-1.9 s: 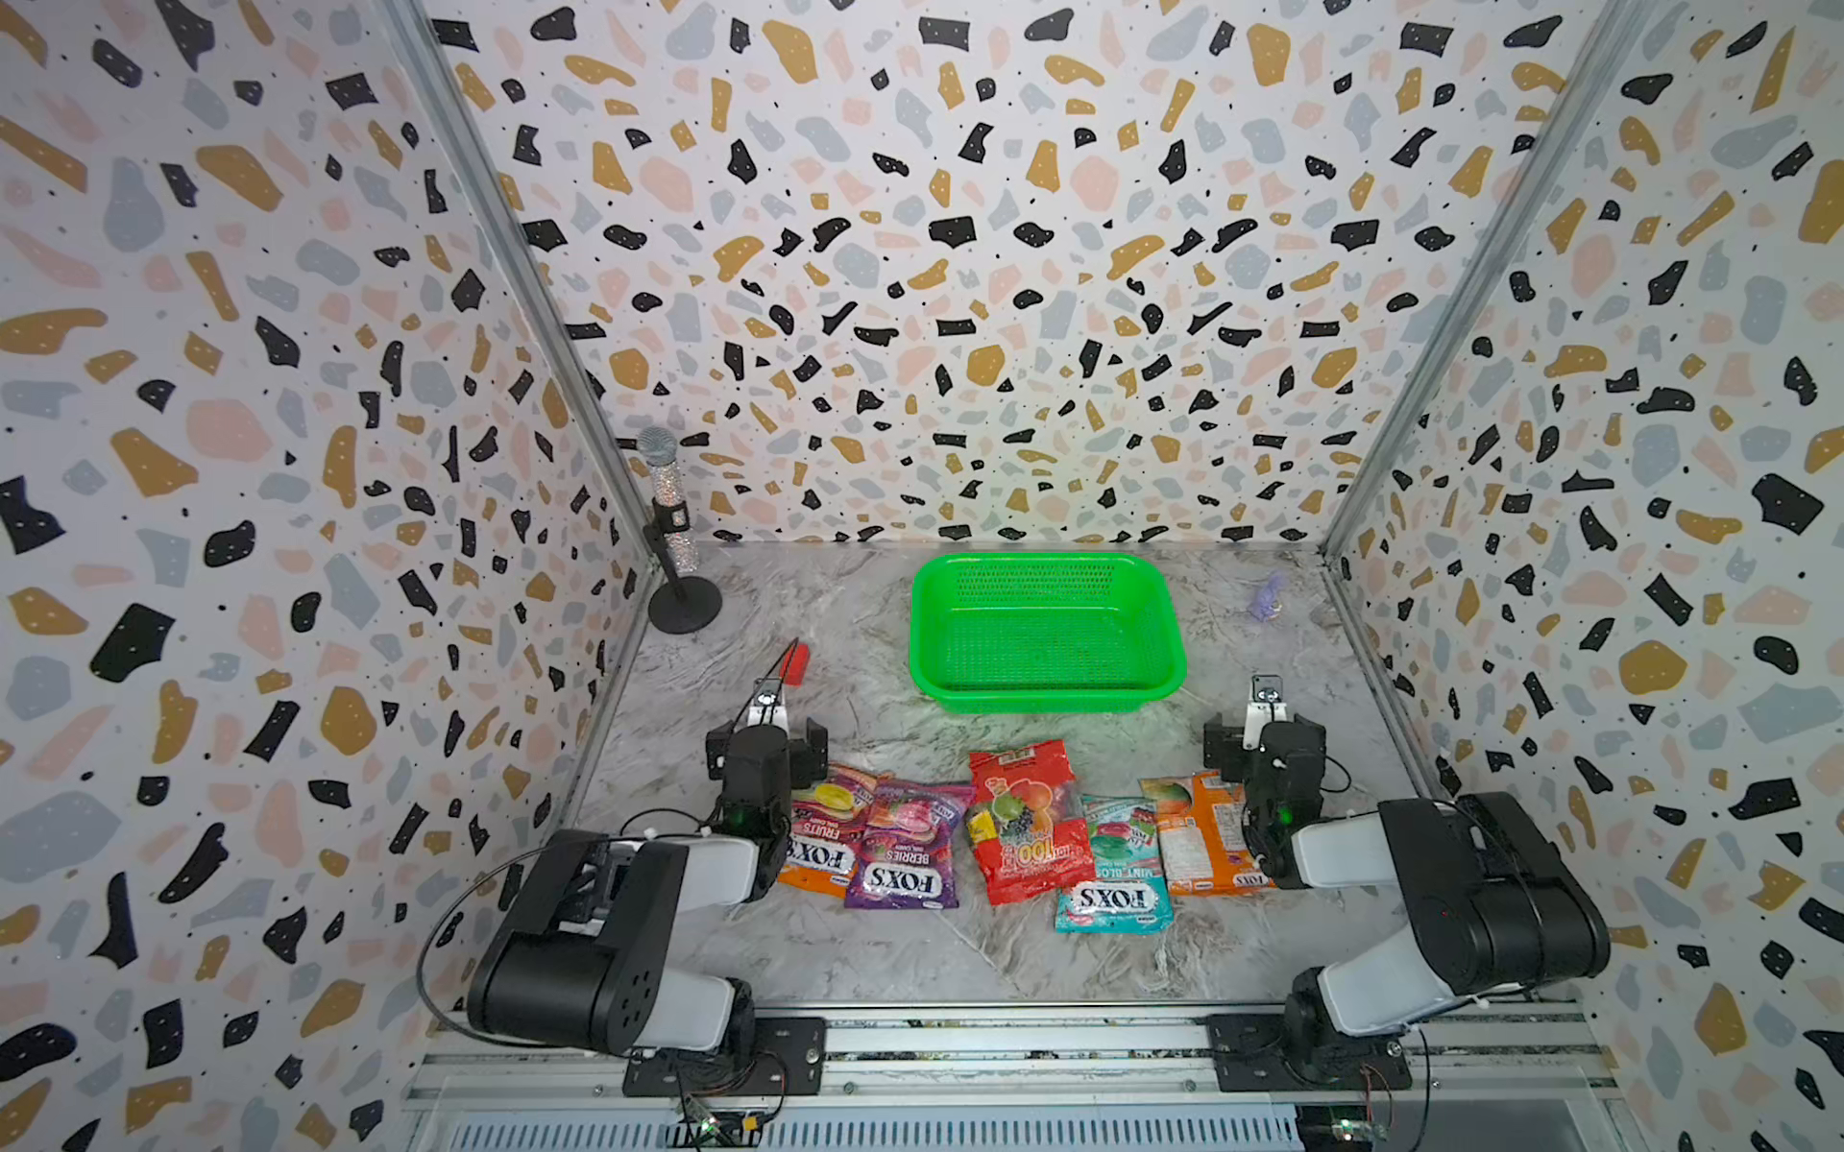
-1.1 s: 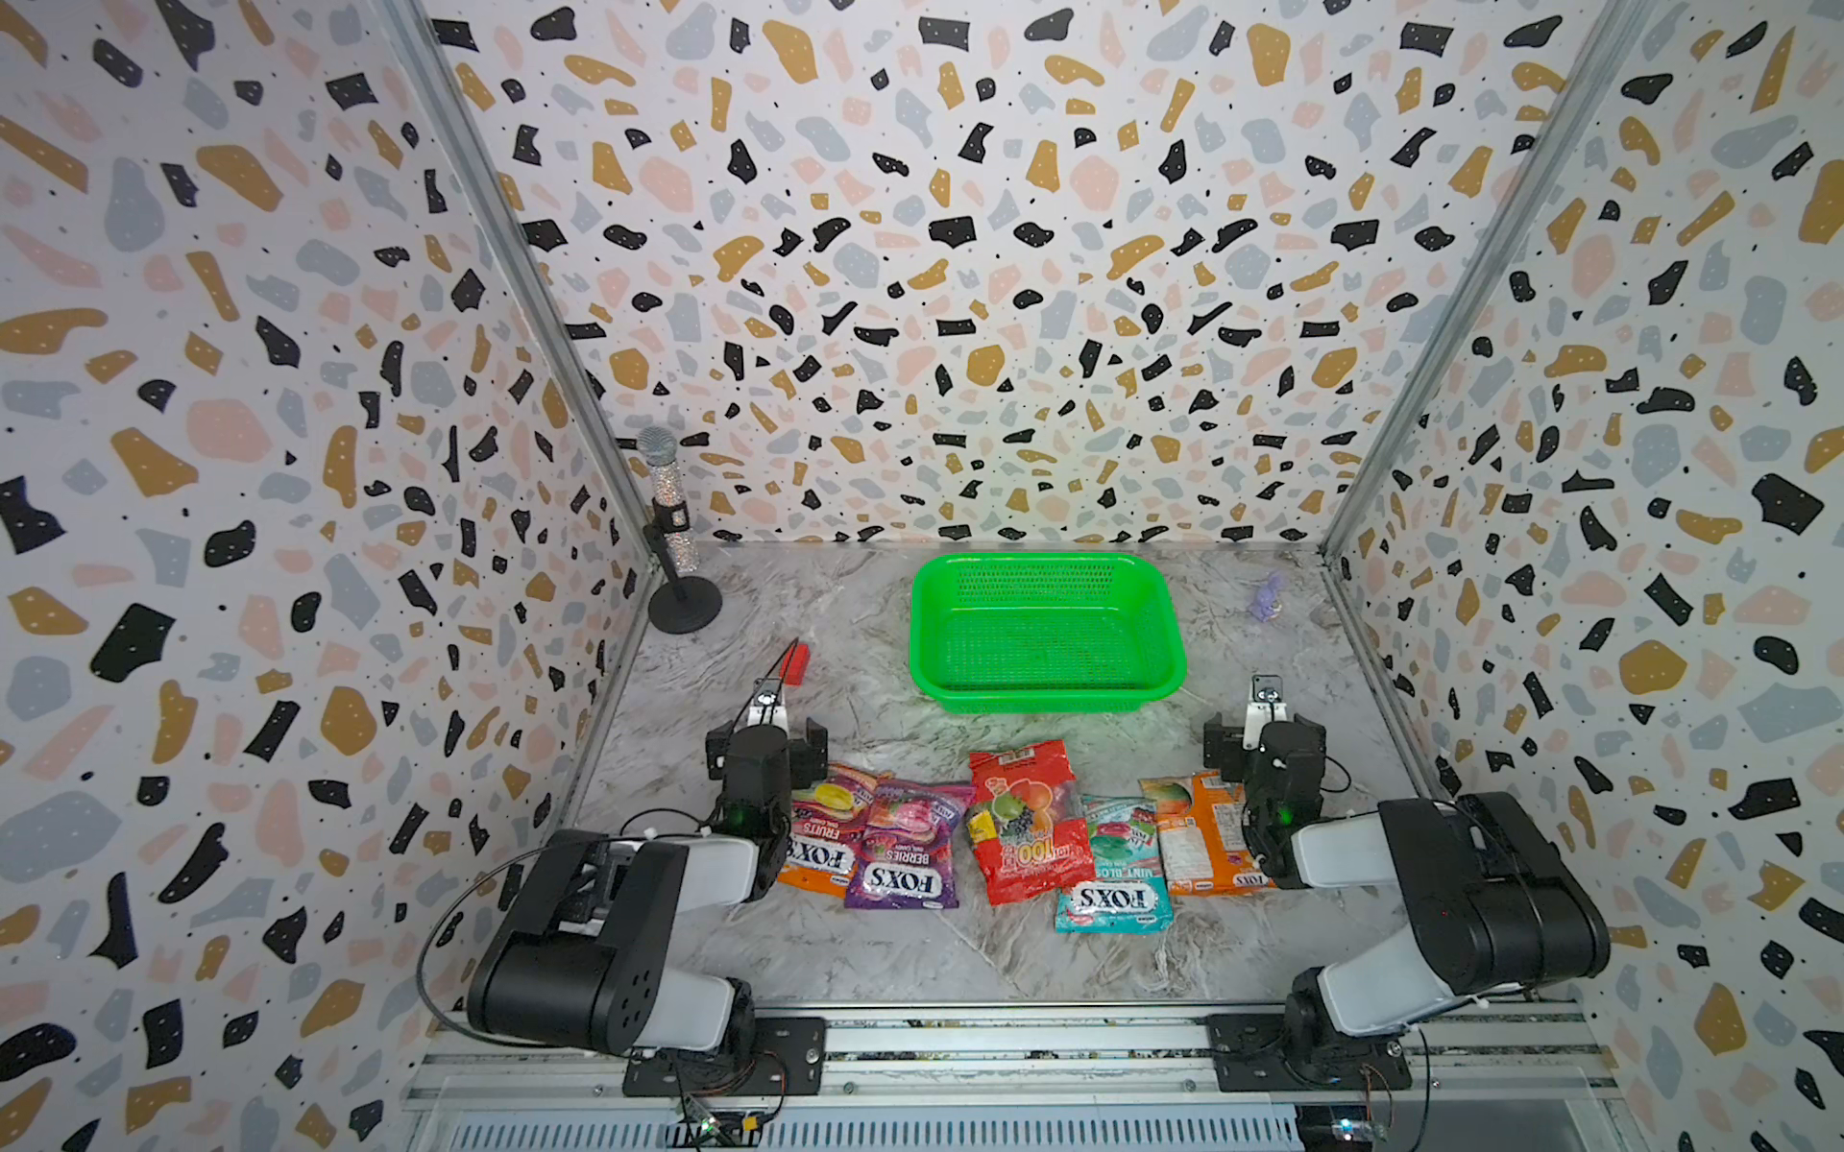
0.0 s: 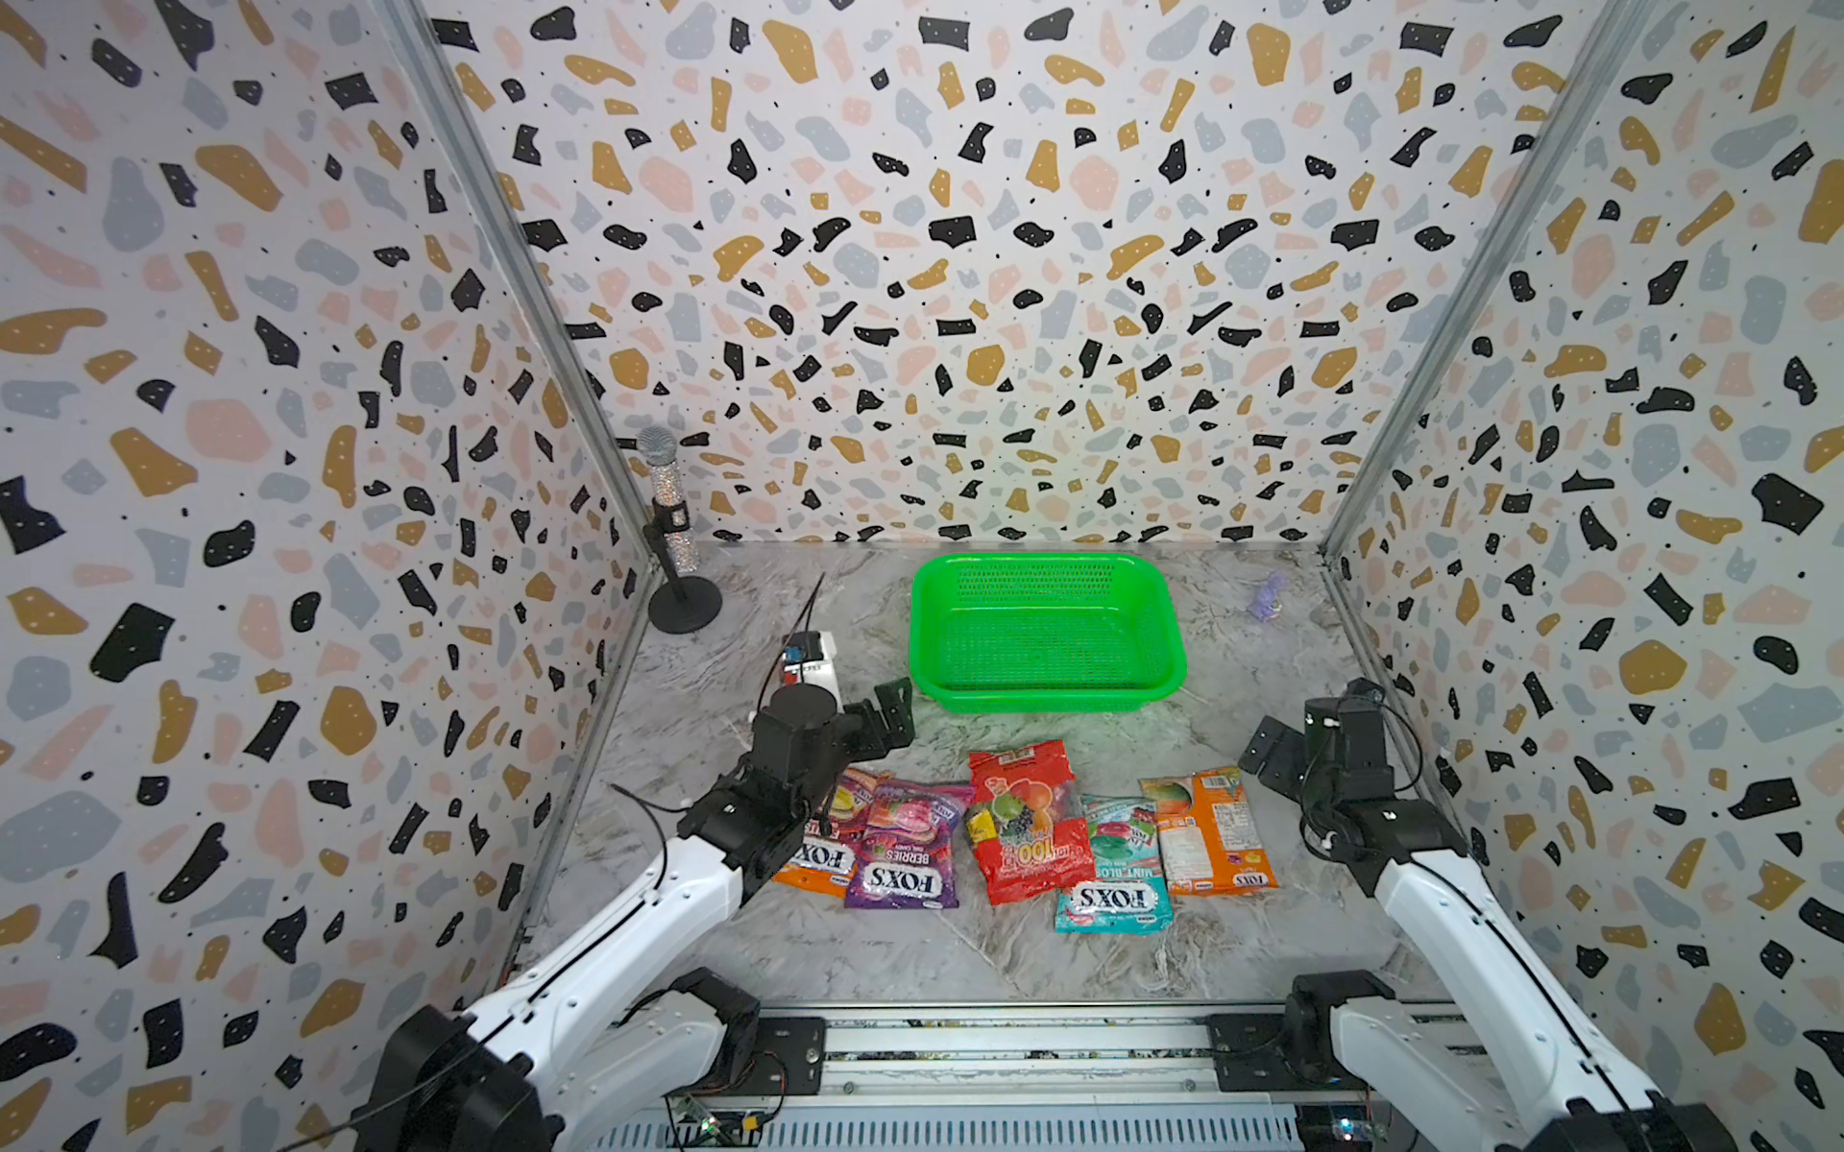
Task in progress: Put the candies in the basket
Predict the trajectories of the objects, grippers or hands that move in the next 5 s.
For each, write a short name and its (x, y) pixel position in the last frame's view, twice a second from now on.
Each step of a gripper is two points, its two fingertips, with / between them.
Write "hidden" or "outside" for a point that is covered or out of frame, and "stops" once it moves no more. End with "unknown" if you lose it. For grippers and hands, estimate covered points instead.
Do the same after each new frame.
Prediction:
red candy bag: (1029, 821) (1029, 821) (1029, 821) (1029, 821) (1029, 821) (1045, 810) (1072, 784) (1088, 726) (1028, 643) (979, 618) (970, 636)
left gripper: (859, 700)/(908, 683) (815, 736)/(862, 752) (809, 743)/(857, 766) (816, 727)/(865, 752) (840, 716)/(885, 747) (870, 712)/(905, 746) (910, 711)/(933, 750) (893, 703)/(917, 743) (844, 711)/(881, 746) (840, 711)/(880, 746) (863, 707)/(893, 743)
right gripper: (1262, 726)/(1279, 778) (1154, 767)/(1169, 806) (1116, 793)/(1126, 831) (1075, 807)/(1088, 840) (1055, 814)/(1068, 837) (1069, 804)/(1076, 818) (1093, 780)/(1099, 792) (1110, 722)/(1116, 734) (1039, 631)/(1045, 643) (983, 601)/(989, 612) (987, 623)/(993, 635)

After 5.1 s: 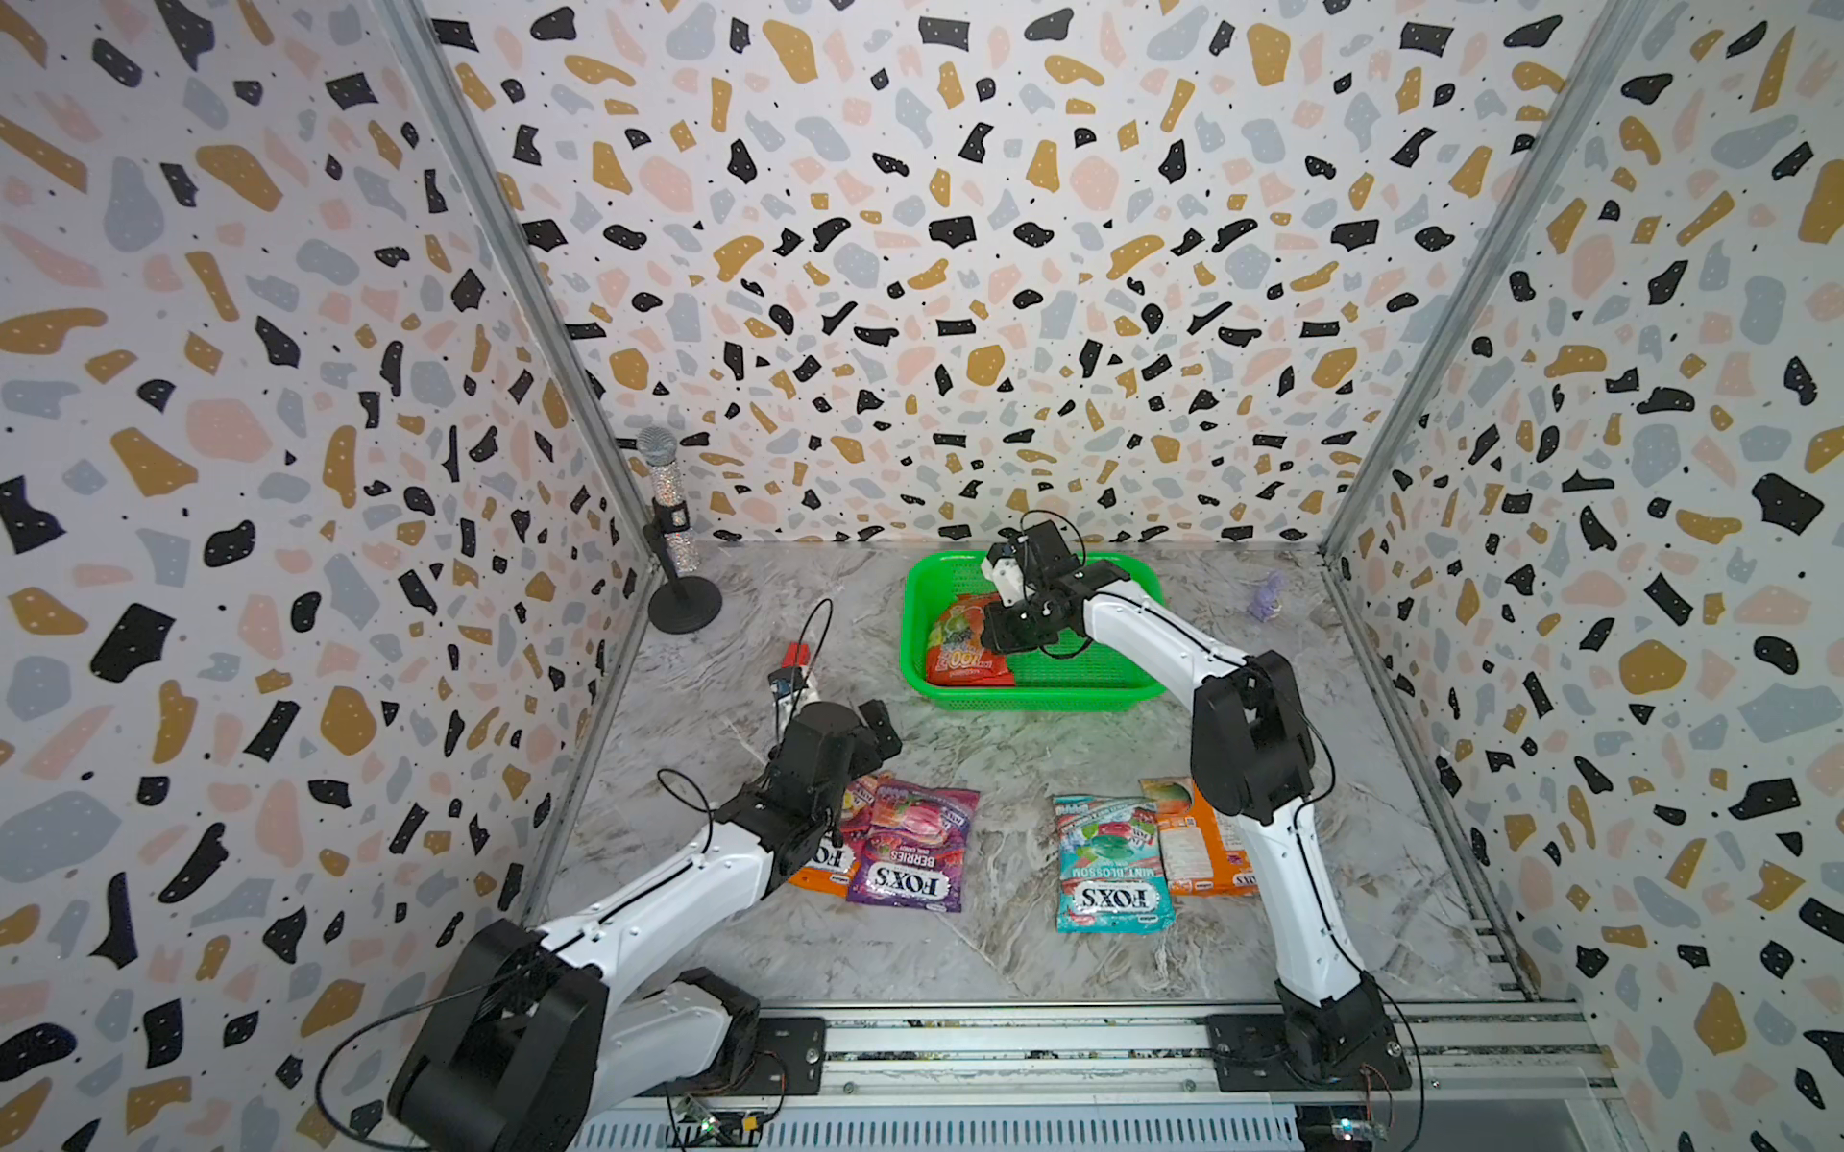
teal Fox's candy bag: (1112, 861) (1112, 861) (1112, 861) (1107, 861) (1098, 861) (1098, 860) (1098, 858) (1104, 841) (1095, 781) (1088, 700) (1083, 617)
left gripper: (867, 706)/(896, 743) (954, 730)/(965, 774) (955, 733)/(967, 778) (926, 725)/(946, 767) (917, 719)/(939, 761) (953, 721)/(967, 768) (959, 718)/(971, 766) (895, 714)/(928, 753) (919, 714)/(942, 757) (939, 716)/(955, 763) (950, 719)/(962, 768)
right gripper: (988, 628)/(994, 639) (1030, 677)/(1039, 708) (1116, 817)/(1127, 855) (1100, 831)/(1114, 867) (1094, 836)/(1105, 867) (1108, 840)/(1116, 865) (1112, 843)/(1118, 859) (1120, 828)/(1125, 842) (1113, 777)/(1119, 791) (1101, 694)/(1107, 708) (1078, 599)/(1086, 611)

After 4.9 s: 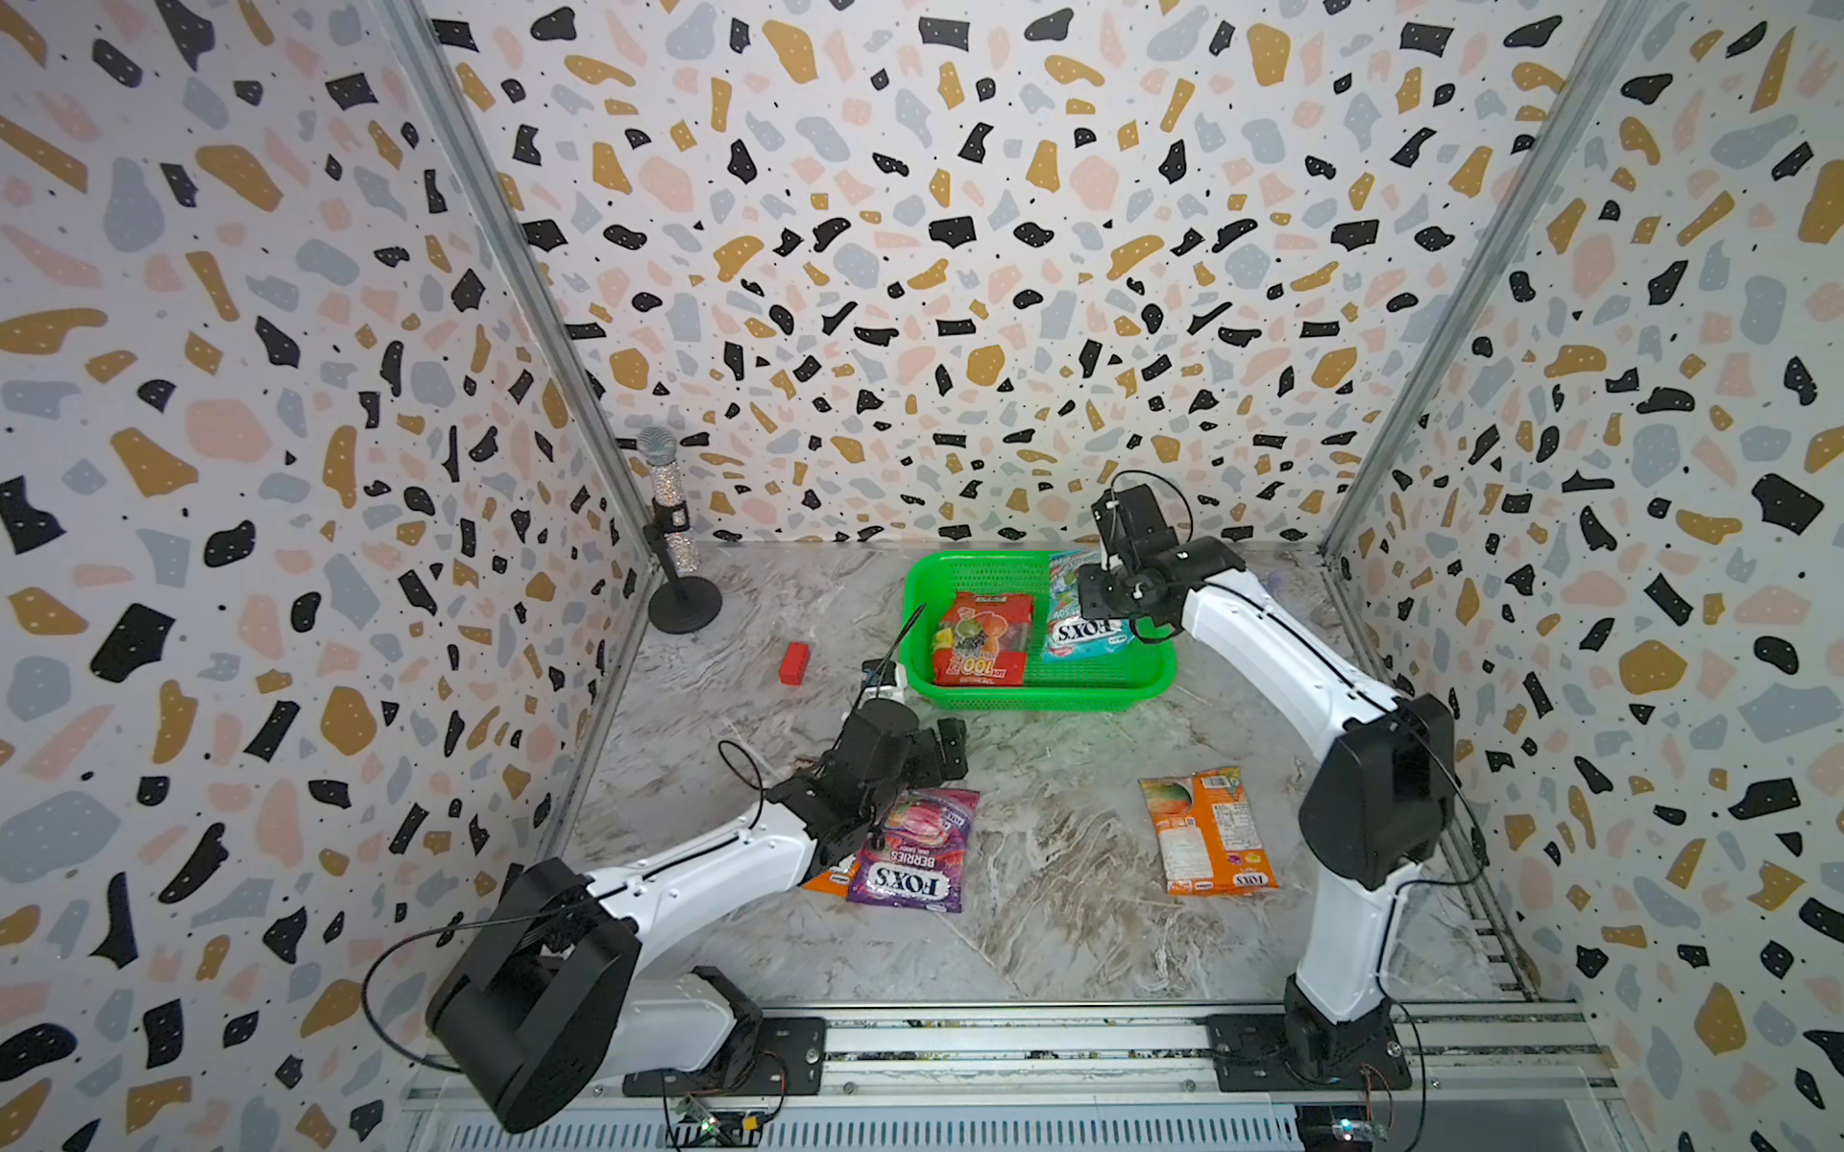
teal Fox's candy bag: (1086, 608) (1074, 646) stops
orange candy bag with white label: (1207, 832) (1207, 832) (1207, 832) (1207, 832) (1207, 832) (1207, 832) (1164, 825) (1147, 824) stops
left gripper: (951, 720)/(962, 769) (936, 717)/(954, 766) (878, 719)/(912, 764) (859, 722)/(898, 763) (952, 727)/(966, 772) (997, 736)/(999, 786) (996, 733)/(996, 785) (1031, 749)/(1020, 801) (1052, 763)/(1034, 815) (1048, 763)/(1032, 814) (1034, 754)/(1024, 806)
right gripper: (1083, 590)/(1092, 602) (1055, 627)/(1065, 639) (1030, 637)/(1045, 654) (1025, 632)/(1042, 654) (1130, 722)/(1138, 759) (1176, 813)/(1182, 851) (1131, 823)/(1137, 853) (1164, 809)/(1164, 847) (1161, 835)/(1161, 870) (1153, 838)/(1156, 859) (1156, 836)/(1159, 850)

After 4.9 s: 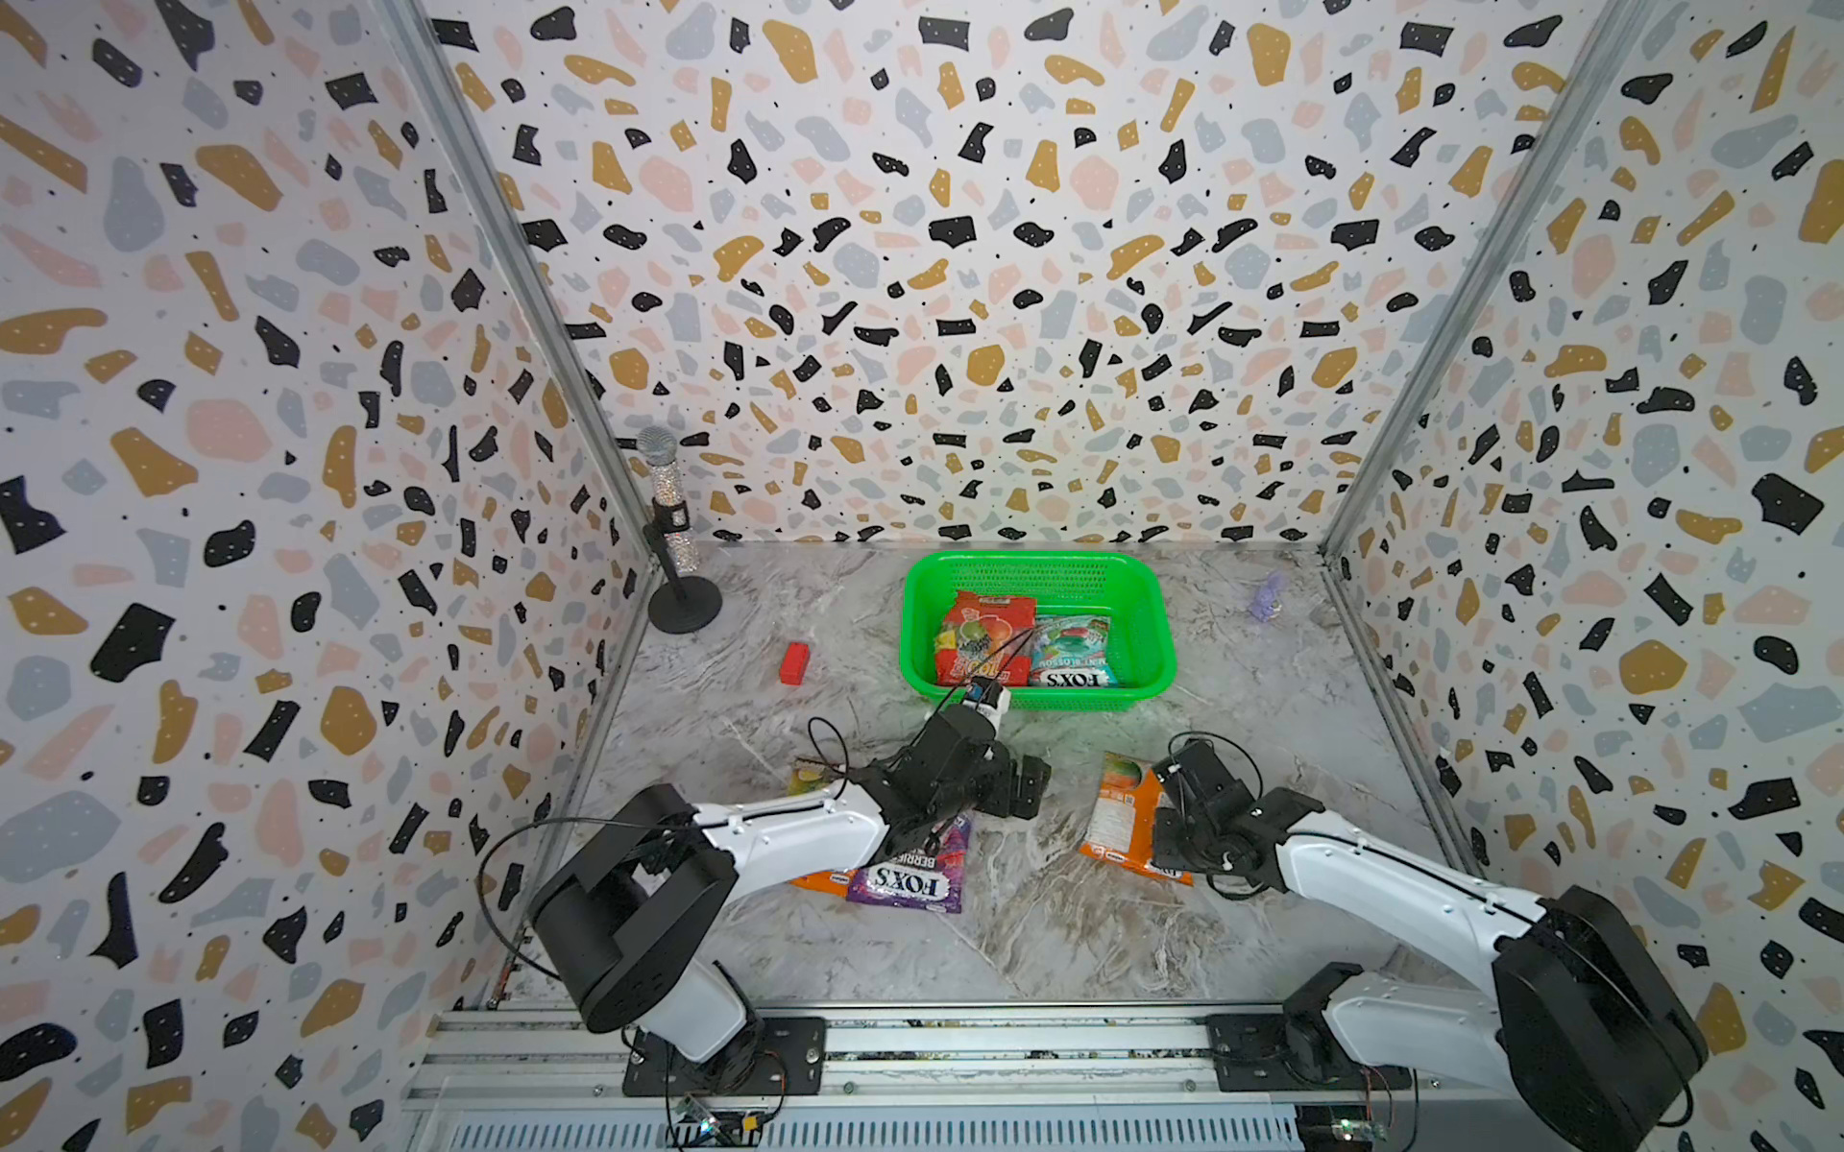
orange candy bag with white label: (1141, 818) (1136, 811) (1140, 791) (1129, 747) (1090, 653) (1078, 630) (1075, 645) stops
left gripper: (1046, 760)/(1032, 812) (984, 729)/(993, 779) (969, 723)/(983, 772) (913, 725)/(936, 767) (909, 722)/(933, 762) (911, 718)/(934, 760) (911, 717)/(933, 760) (896, 713)/(923, 754) (850, 708)/(890, 746) (826, 725)/(871, 758) (865, 715)/(900, 753)
right gripper: (1155, 838)/(1158, 852) (1160, 826)/(1163, 840) (1166, 803)/(1169, 817) (1153, 752)/(1158, 766) (1111, 646)/(1117, 660) (1083, 599)/(1091, 611) (1080, 622)/(1089, 636) (1078, 618)/(1089, 643) (1057, 616)/(1066, 645) (1065, 631)/(1073, 660) (1015, 788)/(1026, 817)

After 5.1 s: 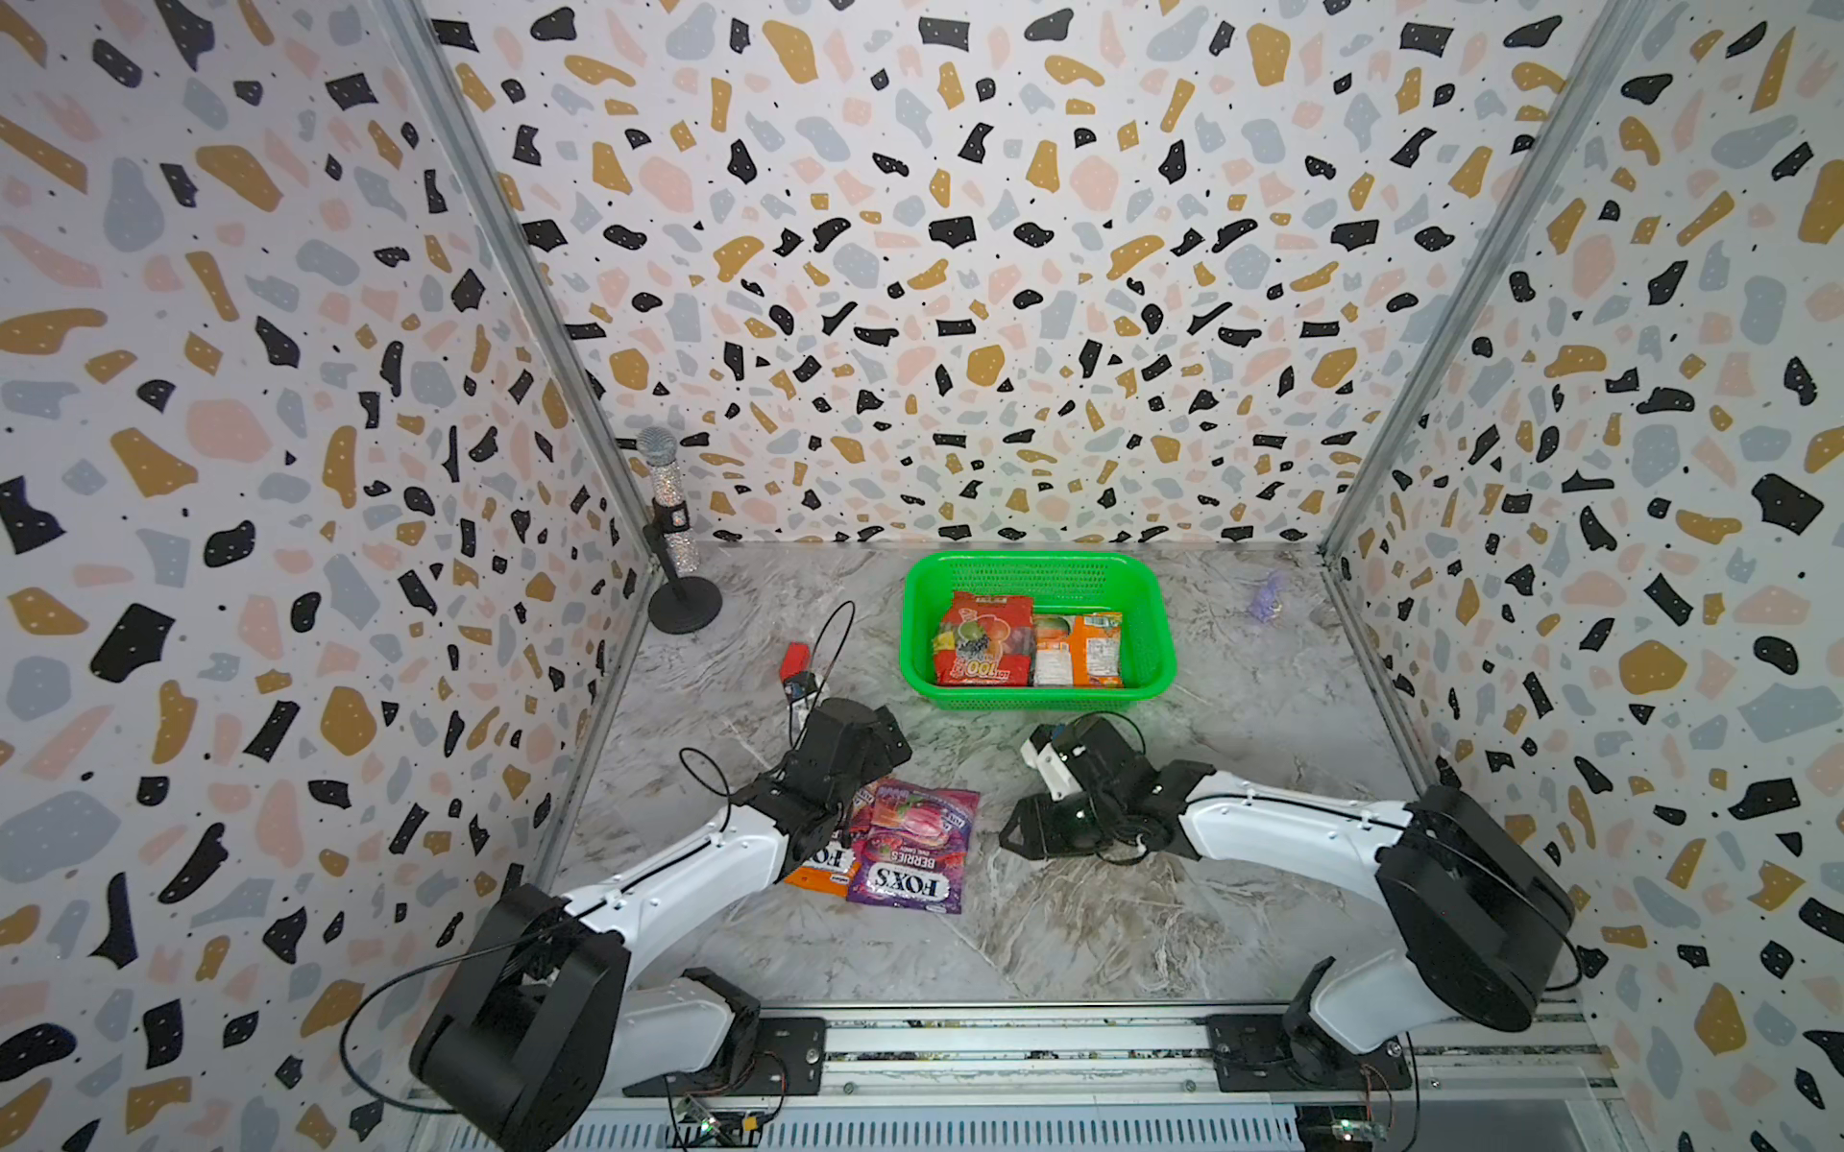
purple Fox's candy bag: (913, 847) (913, 847) (913, 847) (931, 844) (1043, 789) (1089, 726) (1048, 649) (981, 639) stops
left gripper: (876, 711)/(908, 752) (870, 708)/(902, 749) (870, 708)/(902, 749) (870, 708)/(902, 749) (945, 720)/(959, 766) (939, 717)/(957, 763) (882, 708)/(914, 749) (862, 706)/(897, 746) (859, 706)/(893, 746) (859, 706)/(893, 746) (844, 704)/(882, 742)
right gripper: (1003, 827)/(1014, 855) (962, 841)/(971, 873) (960, 841)/(966, 861) (977, 835)/(982, 850) (1057, 795)/(1063, 809) (1103, 732)/(1109, 746) (1058, 634)/(1064, 649) (998, 619)/(1003, 634) (1004, 626)/(1010, 640) (1008, 626)/(1016, 647) (986, 621)/(997, 646)

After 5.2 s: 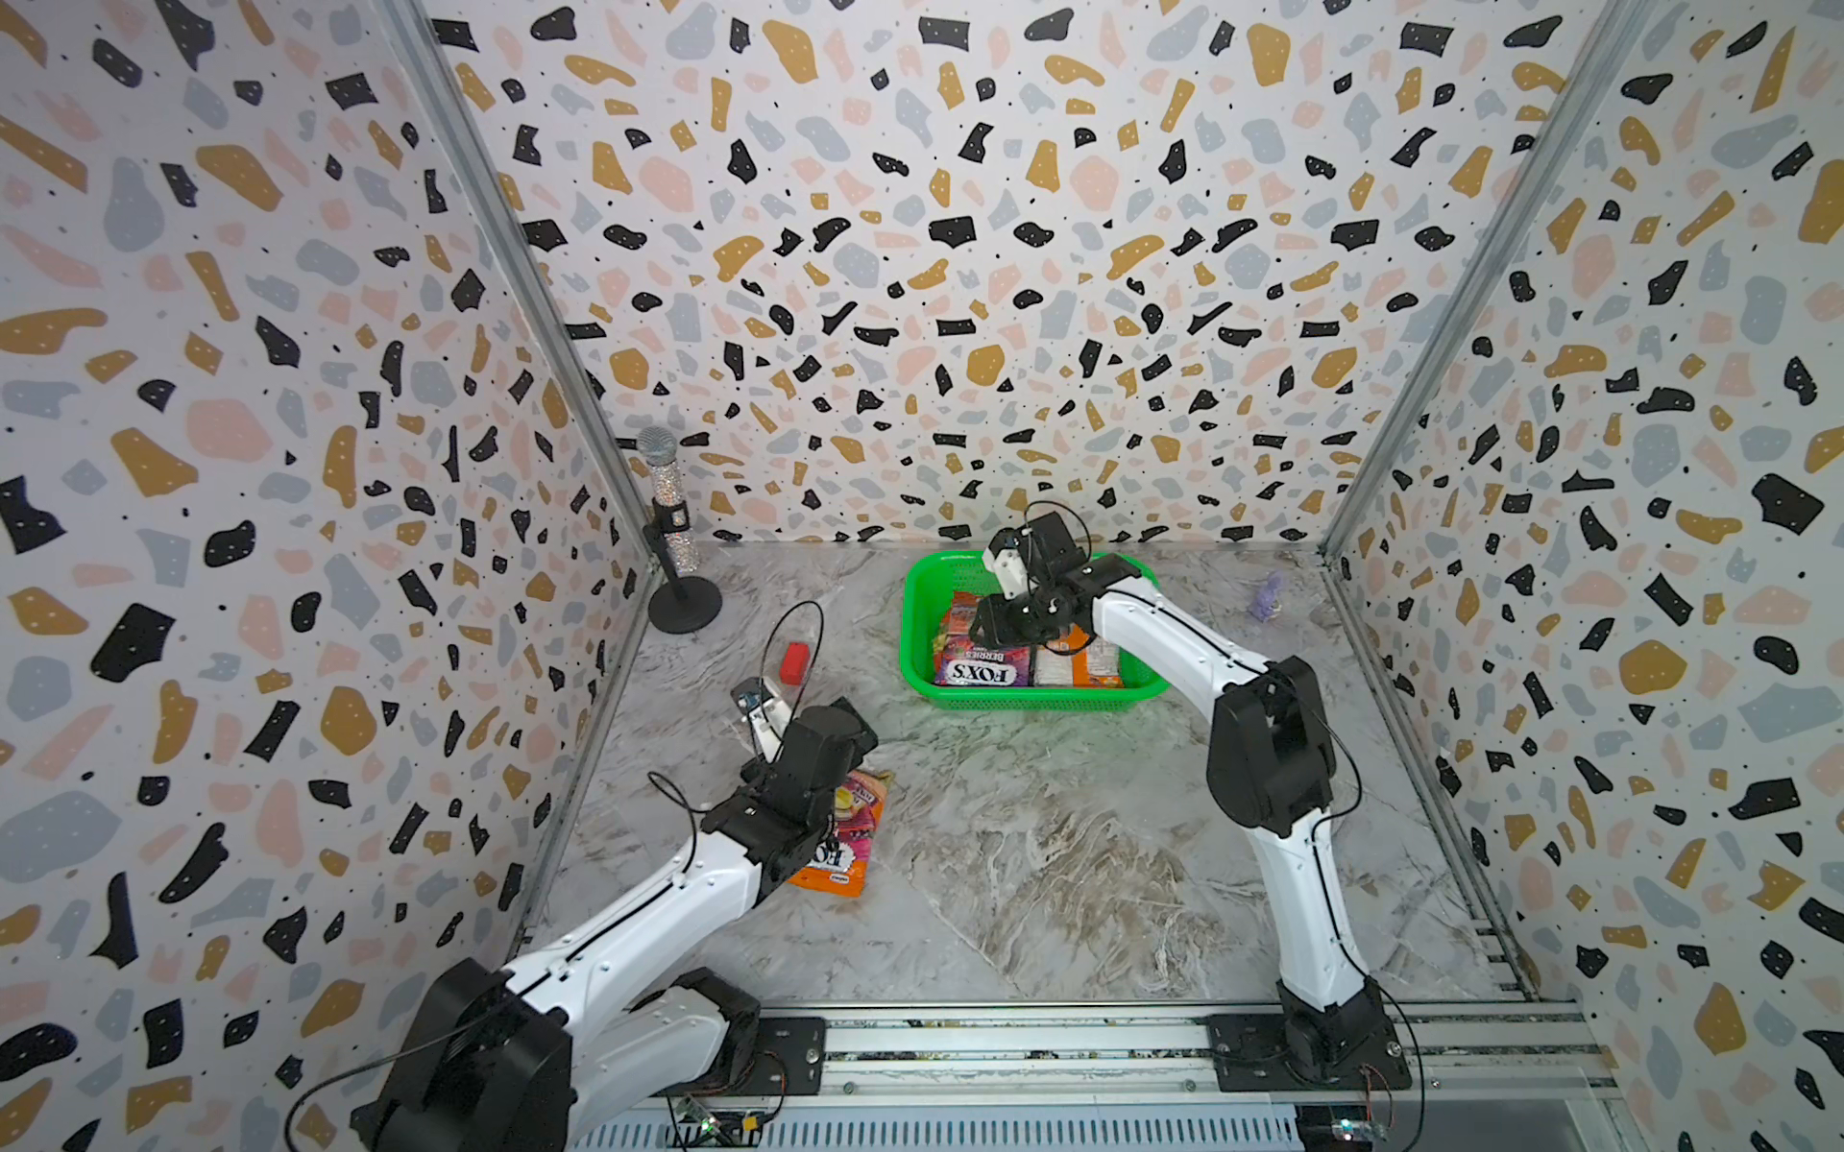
orange Fox's candy bag: (836, 832) (836, 832) (836, 832) (834, 832) (830, 829) (838, 827) (880, 827) (952, 798) (1059, 715) (1089, 646) (1072, 608)
left gripper: (836, 703)/(876, 740) (815, 718)/(862, 753) (812, 734)/(864, 764) (787, 746)/(856, 782) (738, 759)/(831, 798) (732, 761)/(826, 796) (763, 748)/(833, 788) (827, 731)/(867, 777) (915, 715)/(927, 764) stops
right gripper: (974, 619)/(985, 645) (981, 643)/(996, 669) (983, 686)/(998, 711) (905, 802)/(921, 827) (860, 798)/(872, 825) (873, 800)/(879, 817) (916, 795)/(922, 811) (985, 773)/(991, 787) (1082, 700)/(1088, 714) (1101, 614)/(1106, 627) (1072, 579)/(1078, 590)

